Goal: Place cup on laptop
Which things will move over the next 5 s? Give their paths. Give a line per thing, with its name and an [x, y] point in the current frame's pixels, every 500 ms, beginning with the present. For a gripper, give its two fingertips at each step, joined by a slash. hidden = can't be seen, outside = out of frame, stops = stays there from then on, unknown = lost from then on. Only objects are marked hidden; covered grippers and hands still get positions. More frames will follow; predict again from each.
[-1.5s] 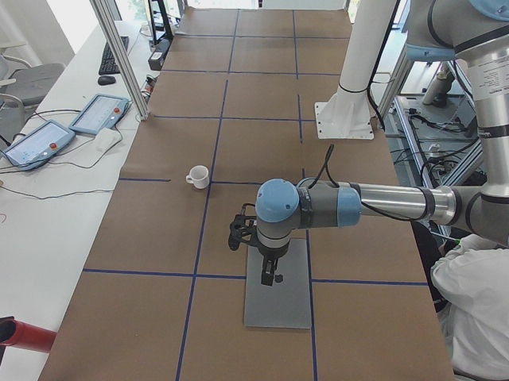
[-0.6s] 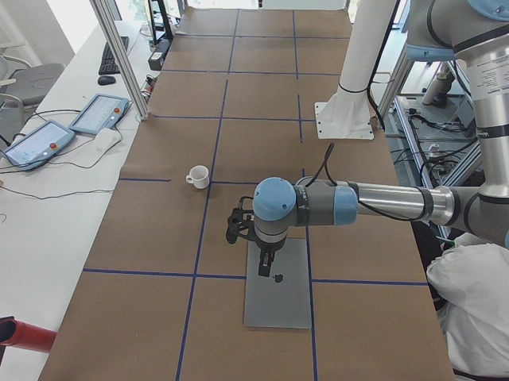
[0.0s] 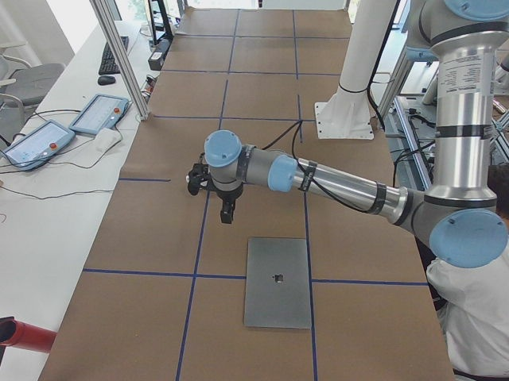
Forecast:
white cup with handle: [198, 177] [198, 177] [198, 177] [199, 177] [201, 176] [202, 176] [204, 172] [229, 196] [268, 236] [275, 254] [281, 271]
black two-finger gripper: [226, 223]/[227, 217] [203, 205]/[205, 199] [182, 187]/[184, 182] [185, 185]/[186, 181] [188, 184]/[189, 180] [191, 182]/[192, 179] [191, 176]/[192, 173] [216, 201]/[216, 197] [253, 241]/[254, 237] [260, 261]/[261, 257] [267, 280]/[267, 276]

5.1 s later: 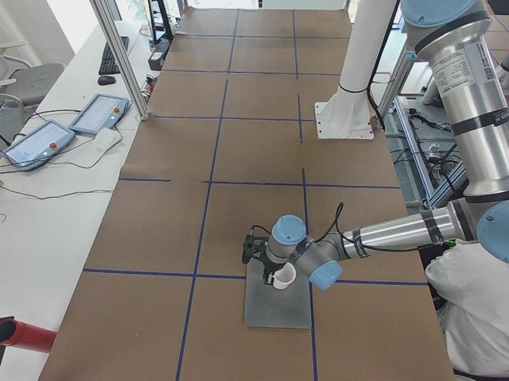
black two-finger gripper: [268, 284]/[269, 280] [264, 282]/[265, 277] [260, 279]/[261, 274] [255, 277]/[257, 271] [252, 271]/[253, 264] [244, 267]/[246, 261] [229, 271]/[230, 265] [228, 273]/[230, 266] [229, 274]/[230, 268] [230, 278]/[231, 271] [230, 279]/[231, 273]

